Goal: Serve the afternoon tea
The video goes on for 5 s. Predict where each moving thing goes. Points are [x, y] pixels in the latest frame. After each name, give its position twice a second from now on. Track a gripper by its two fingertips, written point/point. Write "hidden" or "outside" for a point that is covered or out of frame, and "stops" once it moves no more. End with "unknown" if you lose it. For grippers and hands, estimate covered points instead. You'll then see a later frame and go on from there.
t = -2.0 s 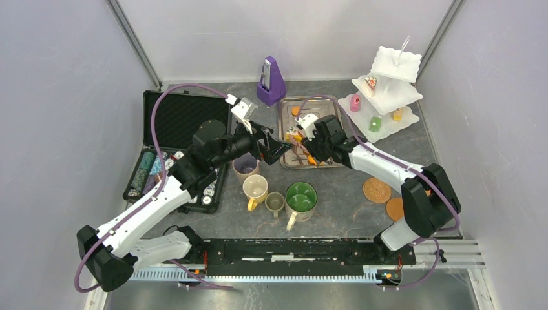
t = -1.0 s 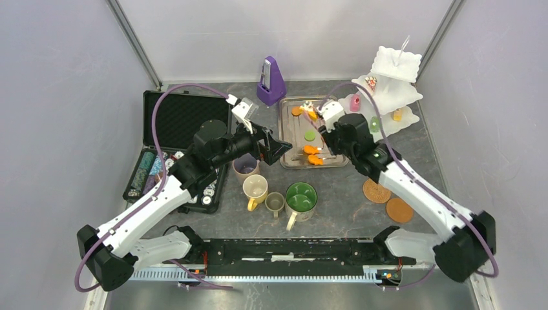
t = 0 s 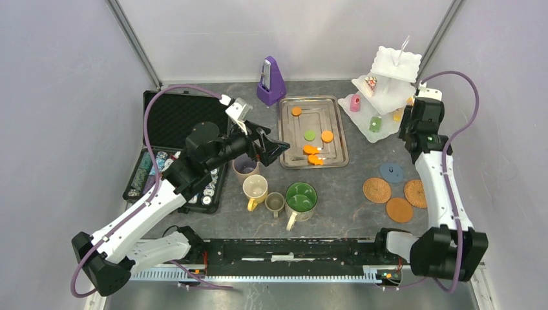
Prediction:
pink-tipped tongs: [408, 118] [402, 103] [400, 101] [399, 100] [405, 103] [365, 125] [334, 146] [334, 150] [334, 144] [336, 134] [352, 97]
yellow cake slice: [412, 99] [405, 87] [401, 87] [401, 87] [403, 92] stops
round orange cookie: [327, 136] [327, 136] [327, 136] [327, 136] [327, 136] [327, 136] [327, 136] [327, 136] [328, 130] [329, 118] [346, 76]
robot's left gripper: [272, 131]/[289, 144] [272, 131]/[289, 144] [272, 131]/[289, 144] [272, 131]/[289, 144] [272, 131]/[290, 144] [273, 131]/[290, 144] [273, 132]/[291, 144] [272, 131]/[290, 143] [255, 112]/[273, 119] [259, 118]/[276, 125] [262, 120]/[280, 128]
robot's right gripper: [405, 130]/[415, 131] [401, 112]/[410, 114] [398, 111]/[406, 113] [398, 109]/[409, 112] [400, 110]/[414, 113] [353, 134]/[365, 131] [334, 157]/[347, 153] [337, 157]/[349, 154] [333, 155]/[343, 152] [338, 159]/[346, 156] [346, 105]/[356, 102]

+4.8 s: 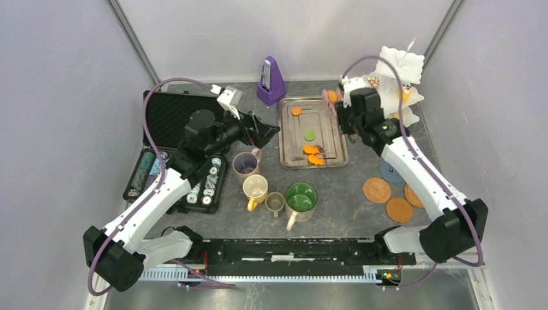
pink-tipped tongs: [339, 116] [376, 60] [390, 74] [393, 76] [393, 75] [394, 74] [346, 107] [312, 124] [305, 115] stops
round orange cookie: [332, 97] [374, 36] [389, 52] [392, 56] [389, 62] [387, 68] stops
robot's right gripper: [340, 123]/[350, 121] [375, 72]/[386, 71] [389, 81]/[399, 81] [391, 85]/[402, 85] [388, 86]/[404, 86] [391, 81]/[407, 80] [342, 121]/[353, 117] [316, 131]/[326, 127] [307, 119]/[317, 115] [306, 121]/[316, 116] [306, 124]/[315, 120]

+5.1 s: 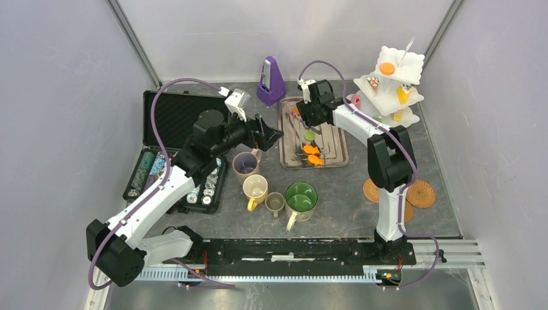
pink-tipped tongs: [304, 120] [306, 121] [331, 101] [368, 91] [408, 84] [424, 78] [418, 75] [428, 71] [385, 81] [343, 116] [320, 160]
round orange cookie: [296, 110] [299, 110] [322, 81] [363, 70] [407, 64] [425, 59] [414, 59] [409, 61] stops
robot's right gripper: [305, 124]/[315, 120] [307, 127]/[315, 123] [324, 111]/[332, 108] [390, 110]/[402, 110] [427, 100]/[438, 102] [420, 84]/[428, 86] [415, 83]/[423, 86] [418, 76]/[430, 79] [428, 78]/[440, 79] [320, 154]/[328, 150] [327, 167]/[335, 160]

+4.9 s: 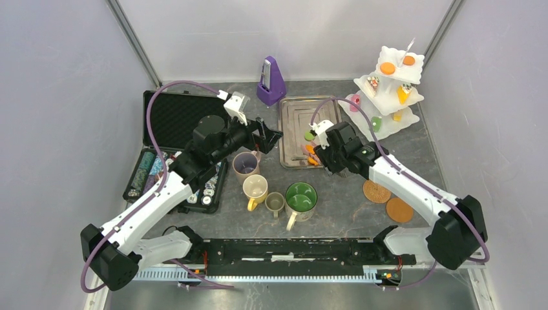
pink-tipped tongs: [320, 160] [319, 159] [321, 158] [327, 153] [332, 150] [332, 151] [335, 132] [338, 124] [335, 142] [331, 147] [330, 149]
orange fish-shaped pastry: [311, 150] [311, 150] [312, 149] [318, 142] [323, 138] stops
robot's right gripper: [325, 166]/[334, 160] [326, 167]/[334, 160] [327, 169]/[334, 162] [334, 163]/[340, 158] [334, 160]/[345, 154] [335, 161]/[344, 157] [334, 149]/[342, 146] [340, 116]/[348, 113] [333, 149]/[341, 148] [328, 152]/[338, 151] [328, 157]/[339, 155]

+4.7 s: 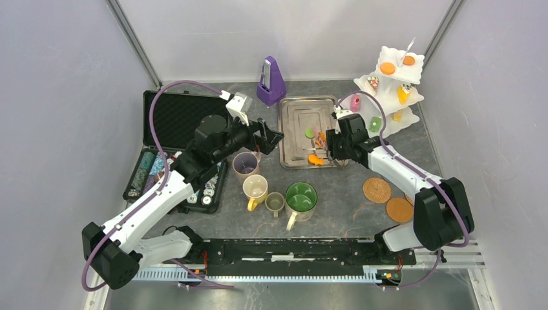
pink-tipped tongs: [330, 148] [330, 149] [330, 151] [330, 151] [336, 113] [382, 52] [384, 63] [386, 69] stops
orange fish-shaped pastry: [322, 138] [323, 138] [323, 138] [324, 136] [329, 96] [381, 23] [384, 38] hidden hidden hidden [387, 57]
robot's right gripper: [328, 154]/[339, 152] [328, 157]/[338, 155] [329, 162]/[338, 161] [330, 160]/[338, 158] [332, 135]/[340, 134] [377, 65]/[388, 64] [383, 71]/[393, 70] [387, 77]/[396, 77] [385, 78]/[398, 77] [384, 73]/[399, 72] [387, 76]/[402, 74]

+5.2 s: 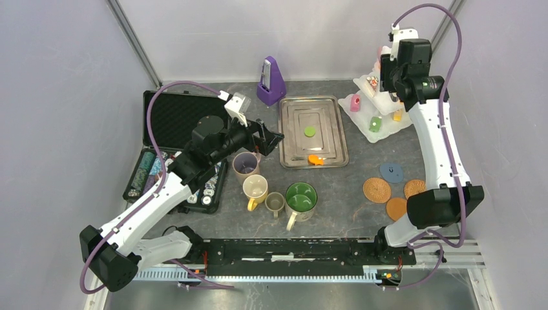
pink-tipped tongs: [390, 72] [389, 72] [389, 66] [338, 128] [332, 160] [326, 170] [328, 170] [332, 160] [350, 132] [404, 91] [420, 104]
orange fish-shaped pastry: [315, 159] [315, 159] [315, 159] [315, 159] [315, 159] [316, 160] [319, 158] [324, 149] [344, 117] [406, 75] [414, 131]
robot's right gripper: [386, 81]/[400, 80] [389, 80]/[400, 79] [388, 75]/[397, 73] [338, 132]/[348, 128] [334, 172]/[344, 169] [329, 178]/[340, 173] [330, 178]/[339, 174] [333, 168]/[342, 165] [340, 136]/[349, 134] [404, 100]/[415, 101] [418, 101]/[426, 103]

